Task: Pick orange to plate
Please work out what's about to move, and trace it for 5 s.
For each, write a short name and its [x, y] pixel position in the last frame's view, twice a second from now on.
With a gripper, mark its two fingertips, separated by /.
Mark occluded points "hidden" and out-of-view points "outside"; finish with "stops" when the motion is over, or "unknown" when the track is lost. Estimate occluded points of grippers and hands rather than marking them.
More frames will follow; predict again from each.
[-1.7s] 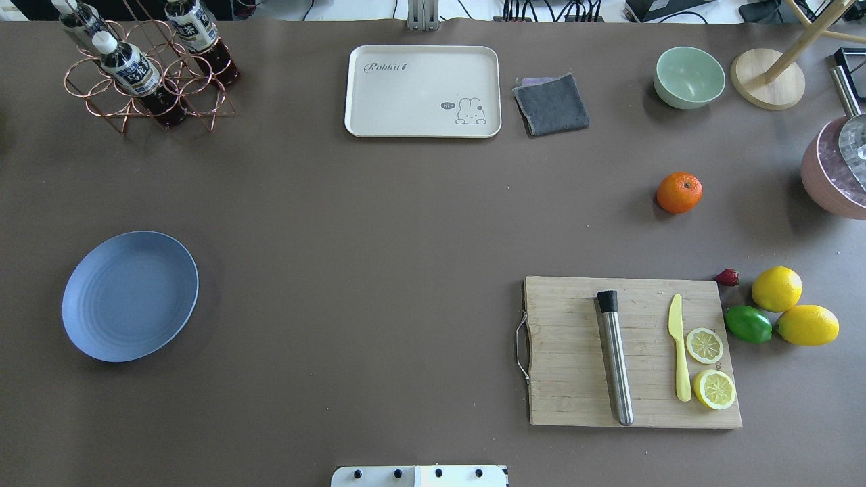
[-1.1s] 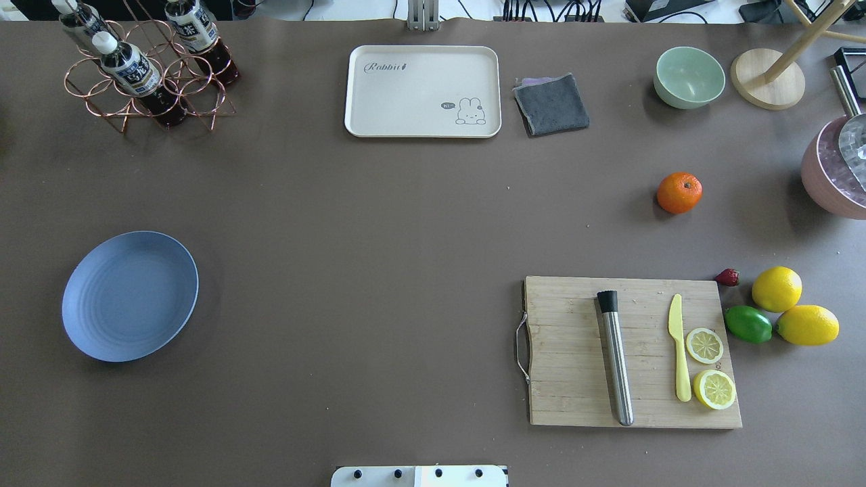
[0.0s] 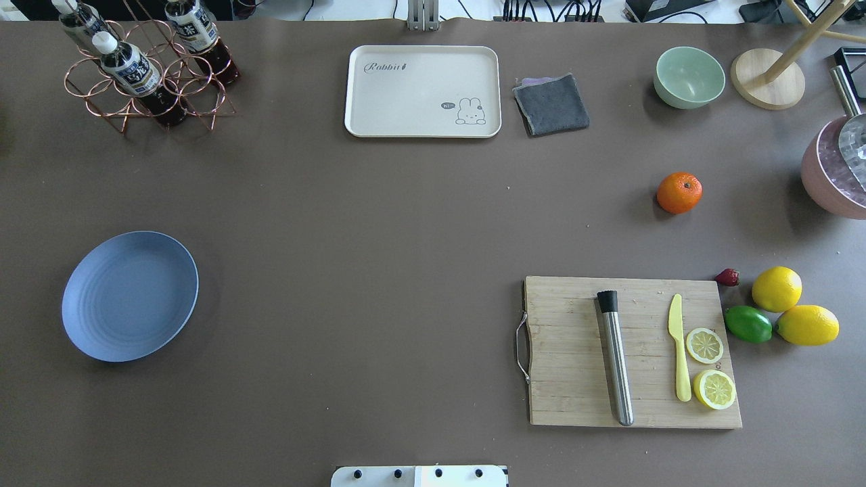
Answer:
blue plate: [130, 296] [130, 296] [130, 296] [130, 296] [130, 296] [130, 296] [131, 296] [140, 293] [166, 275] [246, 237] [358, 216]
robot's left gripper: outside outside outside outside [39, 269]/[74, 270] [64, 273]/[95, 275] [79, 273]/[95, 274] [88, 279]/[100, 280] [105, 271]/[106, 272] [183, 223]/[184, 223] [307, 216]/[309, 216]
robot's right gripper: outside outside outside [860, 187]/outside [829, 194]/outside stops

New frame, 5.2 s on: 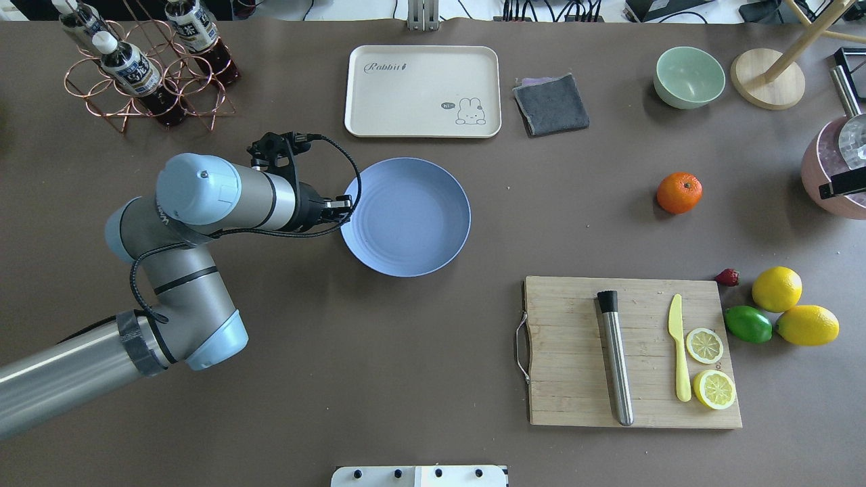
blue plate: [406, 216] [427, 228] stops
orange: [679, 193] [679, 193] [679, 193] [679, 193] [679, 193] [679, 193] [679, 193] [679, 193] [679, 193] [676, 193] [660, 186]
robot's left gripper: [342, 218]/[343, 217] [365, 229]/[367, 228] [314, 225]/[349, 219] [116, 199]/[161, 201] outside outside outside outside stops
robot's right gripper: [825, 191]/outside [824, 190]/outside [797, 176]/[848, 170] [731, 158]/[783, 154] [700, 166]/[750, 161] [683, 176]/[732, 172] [669, 179]/[717, 174] [663, 189]/[709, 183] [654, 190]/[700, 184] [654, 193]/[693, 187] [647, 191]/[684, 186]

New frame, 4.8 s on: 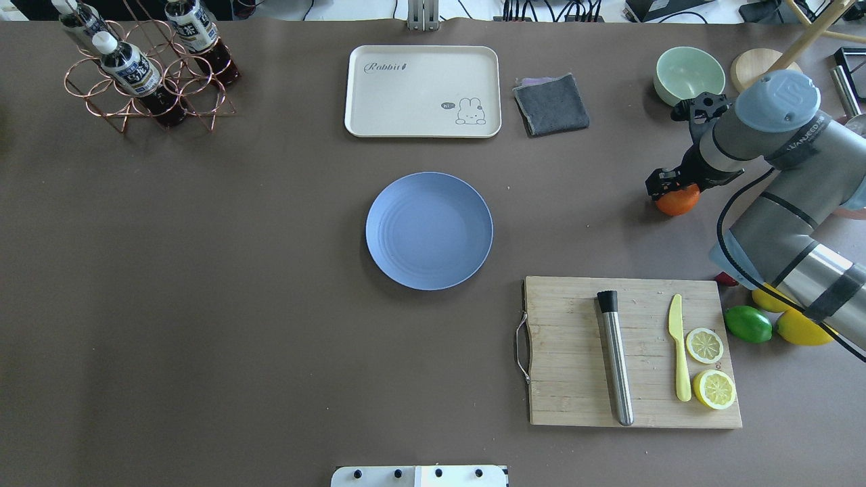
orange: [677, 195] [630, 170] [530, 188] [435, 214] [424, 228] stops
robot's right gripper: [654, 195]/[691, 190] [613, 170]/[651, 169] [491, 176]/[531, 184] [416, 208]/[454, 219] [407, 225]/[445, 235] [404, 216]/[452, 226] [429, 166]/[481, 176] [605, 136]/[658, 139] [835, 149]/outside outside outside

